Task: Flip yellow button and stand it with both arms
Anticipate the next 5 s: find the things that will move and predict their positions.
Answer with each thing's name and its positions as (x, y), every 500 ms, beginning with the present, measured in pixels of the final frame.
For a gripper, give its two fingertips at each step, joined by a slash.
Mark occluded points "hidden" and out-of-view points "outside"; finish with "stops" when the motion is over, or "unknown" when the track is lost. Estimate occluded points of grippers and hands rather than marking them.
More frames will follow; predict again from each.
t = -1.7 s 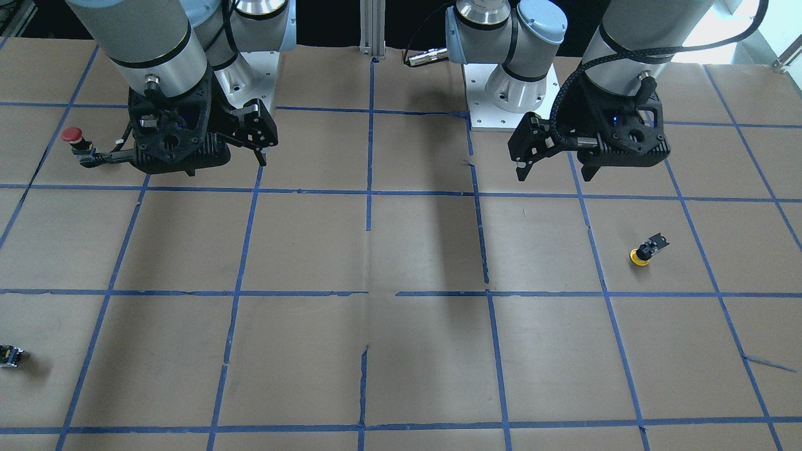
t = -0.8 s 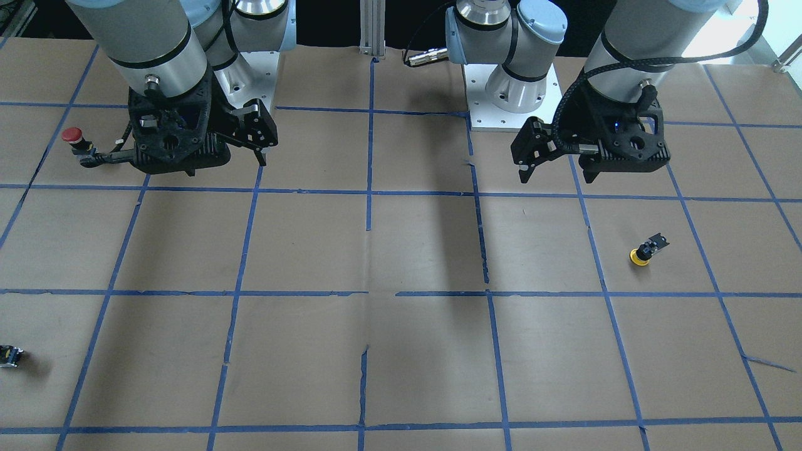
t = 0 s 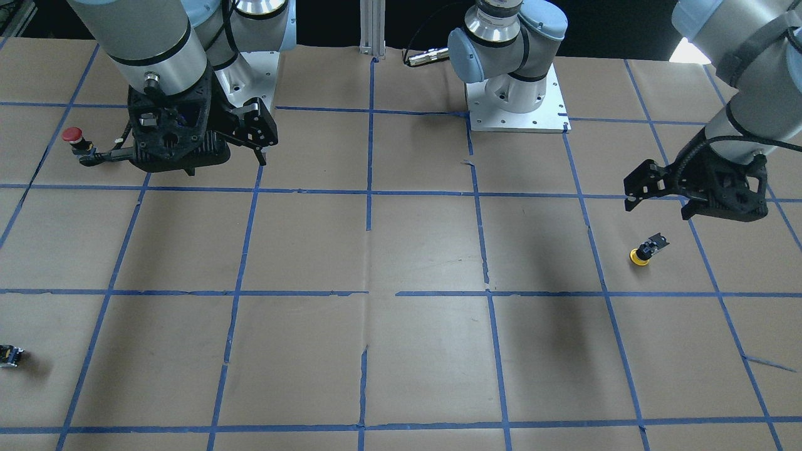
yellow push button: (648, 249) (648, 249) (648, 249) (648, 249) (648, 249) (638, 248) (619, 245) (600, 242) (475, 196) (416, 164) (367, 133)
robot's left gripper: (677, 214)/(625, 206) (702, 239)/(655, 231) (693, 250)/(650, 242) (677, 251)/(637, 244) (671, 252)/(635, 247) (667, 253)/(646, 251) (664, 259)/(641, 253) (583, 238)/(562, 225) (478, 203)/(463, 184) (410, 169)/(402, 146) (369, 144)/(367, 117)
robot's right gripper: (260, 160)/(196, 169) (252, 164)/(186, 172) (247, 166)/(181, 174) (246, 167)/(179, 175) (243, 168)/(176, 176) (238, 169)/(171, 176) (237, 169)/(171, 176) (237, 168)/(170, 176) (231, 163)/(163, 170) (224, 158)/(155, 164) (209, 174)/(154, 175)

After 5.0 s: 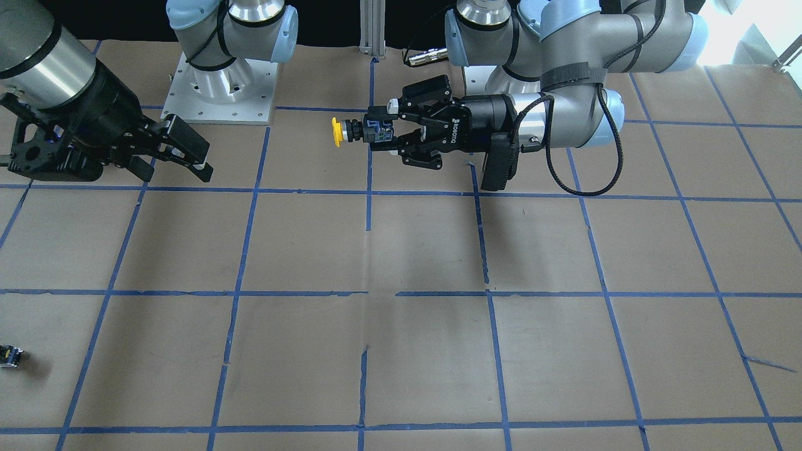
yellow push button: (362, 130) (347, 119) (341, 116) (338, 113) (336, 110) (335, 107) (335, 105) (334, 103) (333, 100) (328, 105) (316, 114)
robot's left gripper: (367, 142)/(365, 115) (351, 132)/(352, 105) (339, 126)/(344, 100) (339, 125)/(343, 100) (336, 121)/(341, 96) (335, 119)/(340, 92) (334, 117)/(339, 90) (335, 114)/(339, 87) (334, 115)/(338, 88) (339, 129)/(348, 81) (361, 133)/(365, 85)
robot's right gripper: (208, 175)/(155, 175) (213, 177)/(183, 172) (245, 154)/(241, 137) (284, 124)/(286, 105) (304, 144)/(303, 120) (305, 145)/(303, 121) (310, 126)/(308, 107) (318, 121)/(316, 109) (319, 118)/(318, 109) (319, 117)/(317, 109) (302, 134)/(300, 124)

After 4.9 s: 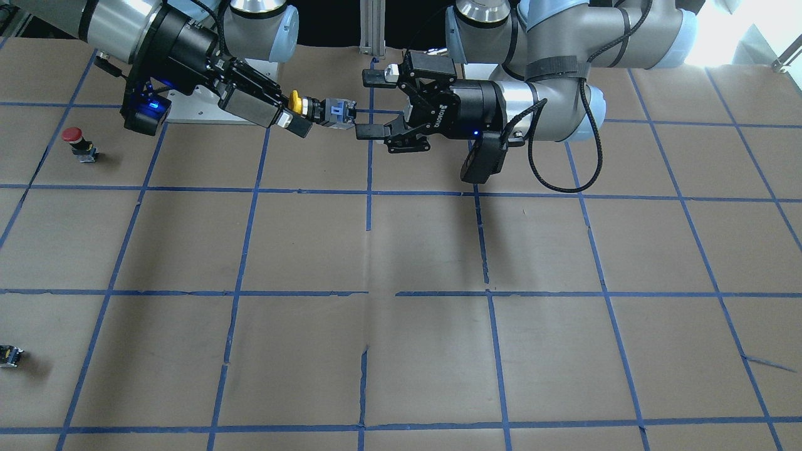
yellow push button: (323, 110) (284, 131) (245, 151) (190, 168) (136, 186) (81, 203) (54, 221) (36, 234) stops
robot's left gripper: (352, 129)/(359, 79) (406, 161)/(396, 119) (449, 178)/(420, 147) (487, 188)/(446, 165) (524, 184)/(470, 169) (550, 177)/(490, 168) (550, 178)/(489, 170) (551, 175)/(491, 170) (558, 168)/(498, 168) (573, 154)/(514, 155) (578, 142)/(518, 144)
robot's right gripper: (309, 128)/(307, 118) (273, 154)/(271, 142) (230, 165)/(227, 150) (166, 172)/(165, 154) (103, 195)/(108, 175) (63, 212)/(69, 193) (30, 232)/(36, 214) (15, 243)/(21, 226) (21, 249)/(28, 232) (25, 242)/(34, 225) (17, 238)/(33, 223)

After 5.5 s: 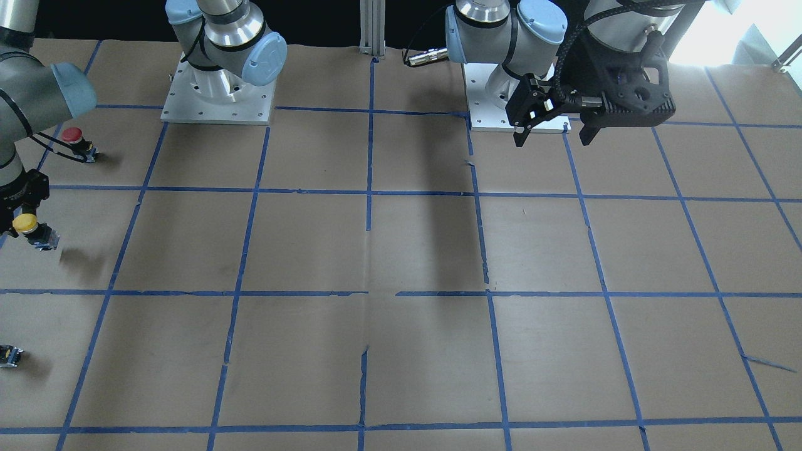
yellow push button: (36, 232) (40, 228) (44, 225) (48, 218) stops
robot's right gripper: (15, 234)/(32, 220) (17, 232)/(33, 218) (25, 228)/(40, 213) (6, 215)/(31, 191) outside/(19, 187) outside outside (13, 213)/outside (138, 211)/(82, 201) (225, 206)/(159, 208) (229, 191)/(160, 199)

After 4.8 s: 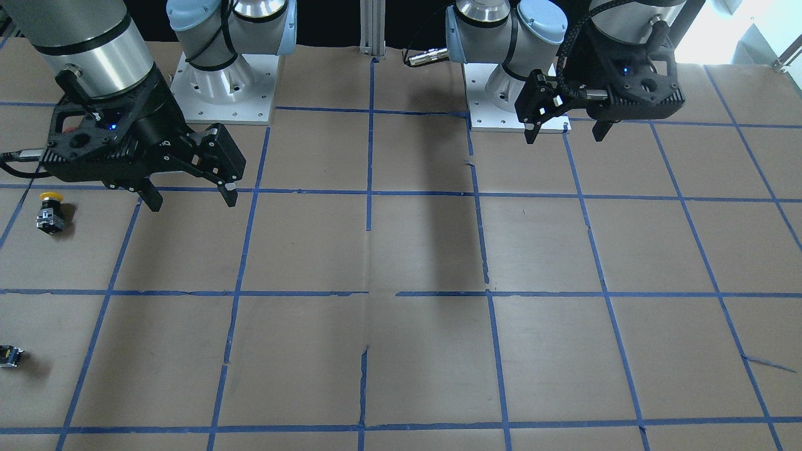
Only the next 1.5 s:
robot's right gripper: (231, 198)/(163, 204) (226, 180)/(157, 187) stops

